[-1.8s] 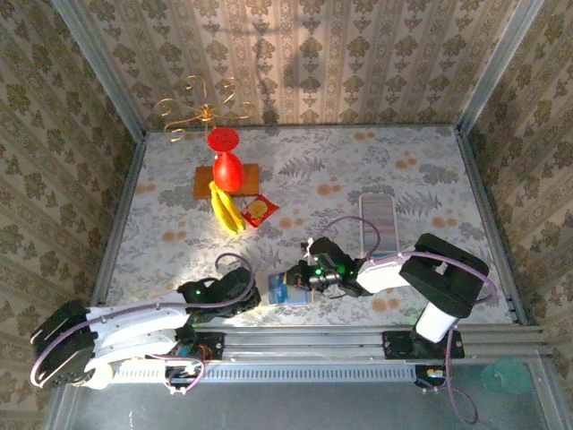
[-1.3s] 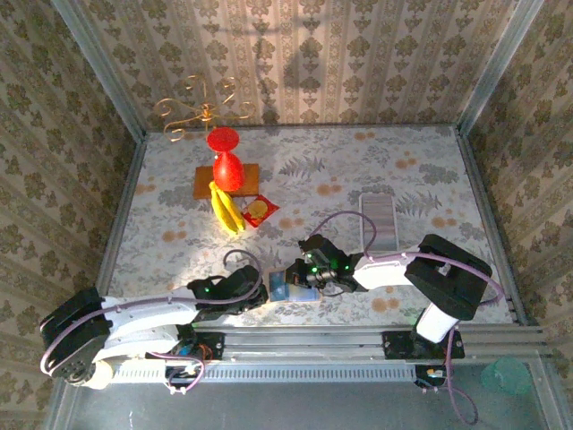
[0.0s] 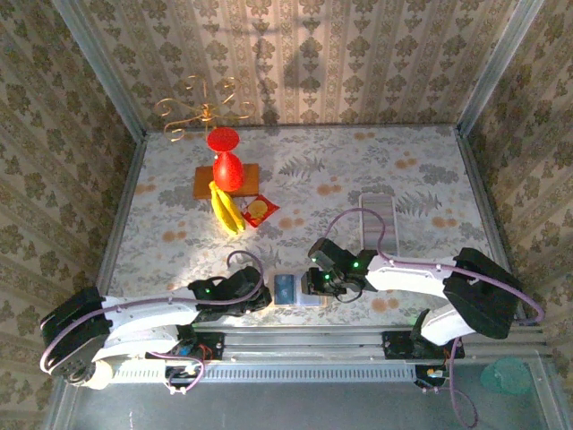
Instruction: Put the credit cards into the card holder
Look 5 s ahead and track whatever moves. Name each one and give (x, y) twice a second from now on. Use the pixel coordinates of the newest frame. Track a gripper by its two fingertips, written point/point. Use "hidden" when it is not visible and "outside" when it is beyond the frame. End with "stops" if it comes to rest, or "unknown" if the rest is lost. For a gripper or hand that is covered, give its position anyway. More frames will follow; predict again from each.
robot's left gripper: (267, 296)/(269, 295) (268, 296)/(269, 295) (268, 296)/(270, 295) (268, 296)/(270, 295) (260, 296)/(265, 294) (246, 296)/(254, 293) (234, 296)/(244, 292) (252, 284)/(267, 279) (254, 276)/(270, 271) stops
robot's right gripper: (306, 289)/(316, 289) (298, 289)/(311, 289) (285, 287)/(298, 288) (273, 284)/(285, 285) (267, 284)/(279, 286) (251, 280)/(263, 282) (240, 248)/(252, 249) (317, 245)/(326, 219) (384, 264)/(389, 238) (381, 257)/(384, 234) (377, 260)/(379, 237)

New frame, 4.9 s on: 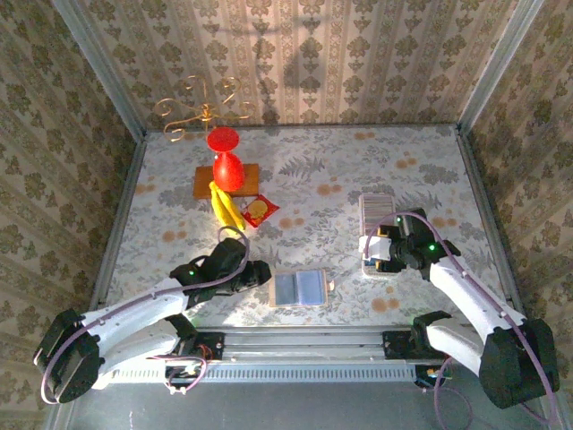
robot's left gripper: (258, 275)/(269, 272) (259, 275)/(268, 271) (260, 274)/(267, 271) (261, 275)/(269, 272) (264, 278)/(272, 276) (267, 280)/(276, 278) (269, 278)/(277, 276) (271, 277)/(278, 275) stops
robot's right gripper: (378, 260)/(379, 236) (376, 257)/(376, 245) (378, 254)/(377, 251) (379, 254)/(379, 254) (379, 257)/(379, 257) (384, 257)/(384, 257) (379, 257)/(379, 257) (378, 262)/(380, 244) (380, 258)/(381, 240) (383, 260)/(383, 249) (385, 257)/(385, 255)

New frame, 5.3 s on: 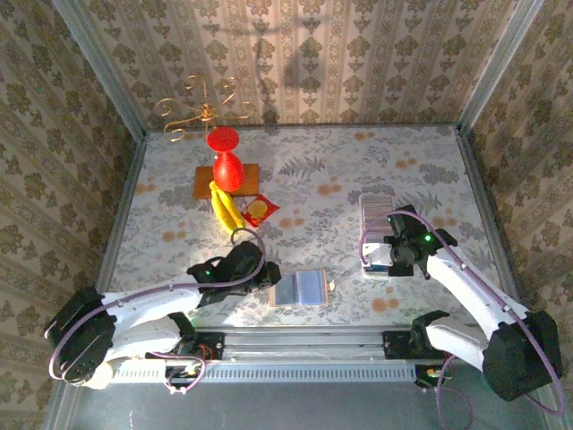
blue credit card: (380, 262) (380, 262) (380, 262) (380, 261) (380, 259) (380, 258) (381, 255) (379, 242) (352, 251) (327, 266) (310, 279)
robot's left gripper: (272, 274)/(279, 272) (269, 272)/(276, 270) (268, 272)/(275, 270) (270, 275)/(277, 274) (270, 272)/(276, 271) (271, 272)/(277, 270) (271, 272)/(278, 270) (269, 279)/(281, 276) (265, 284)/(284, 281) (266, 290)/(285, 288) (271, 293)/(287, 292)
robot's right gripper: (387, 260)/(387, 260) (383, 254)/(383, 228) (384, 257)/(383, 234) (391, 260)/(390, 241) (391, 255)/(390, 247) (390, 250)/(390, 250) (396, 249)/(396, 249) (394, 245)/(394, 245) (356, 248)/(356, 248) (336, 276)/(336, 276) (317, 287)/(317, 287)

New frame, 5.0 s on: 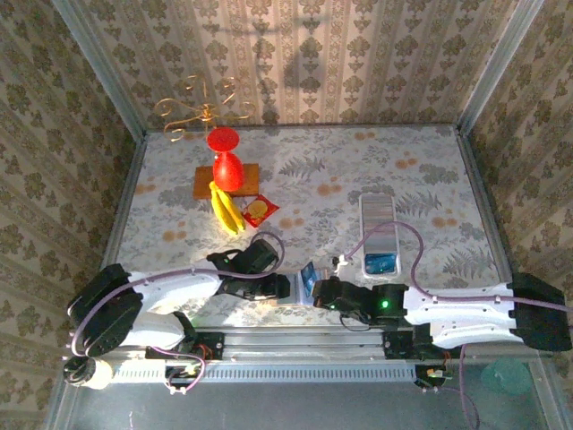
blue credit card: (310, 279) (306, 289) (303, 289) (304, 285) (298, 284) (295, 284) (297, 283) (299, 282) stops
robot's right gripper: (316, 287)/(316, 287) (313, 298)/(313, 298) (309, 298)/(309, 298) (311, 294)/(311, 294) (305, 293)/(305, 293) (304, 294)/(304, 294) (309, 290)/(309, 290) stops

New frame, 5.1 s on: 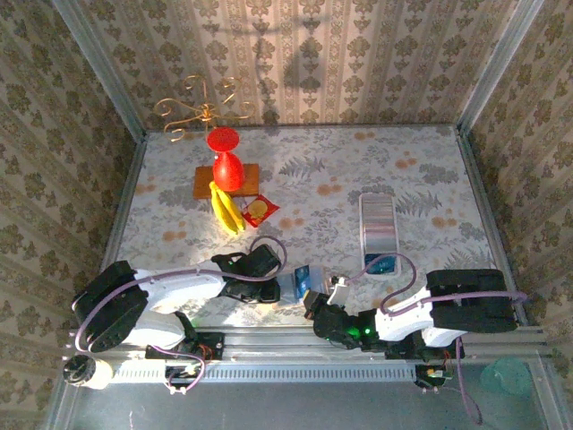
tan card holder with clear sleeves: (296, 286) (297, 286) (298, 286) (300, 288) (302, 289) (305, 290) (309, 291) stops
blue credit card: (283, 288) (283, 288) (284, 289) (286, 290) (288, 291) (291, 292) (294, 291) (295, 290) stops
blue credit card: (303, 282) (302, 281) (307, 279) (331, 273) (356, 266) (375, 262) stops
robot's left gripper: (272, 297)/(276, 296) (272, 297)/(276, 296) (272, 297)/(276, 297) (272, 296)/(276, 296) (273, 298)/(278, 298) (275, 297)/(280, 297) (279, 295)/(284, 295) (281, 294)/(285, 294) stops
robot's right gripper: (309, 292)/(309, 292) (309, 292)/(309, 292) (310, 288)/(310, 288) (356, 225)/(356, 225) (383, 254)/(383, 254) (388, 263)/(388, 263) (393, 262)/(393, 262) (393, 266)/(396, 252) (388, 265)/(393, 233) (381, 267)/(381, 236) (381, 261)/(379, 233)

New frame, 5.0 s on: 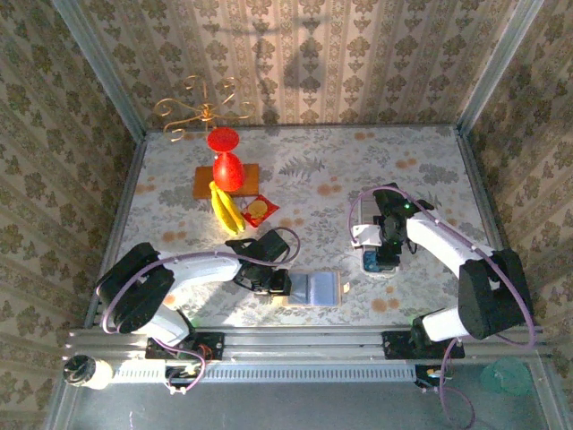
robot's right gripper: (381, 260)/(379, 233) (380, 252)/(378, 232) (380, 247)/(378, 234) (379, 240)/(378, 224) (382, 251)/(377, 219) (376, 257)/(369, 227) (375, 251)/(369, 229) (376, 247)/(371, 229) (376, 243)/(373, 233) (376, 240)/(375, 238) (376, 248)/(376, 248)

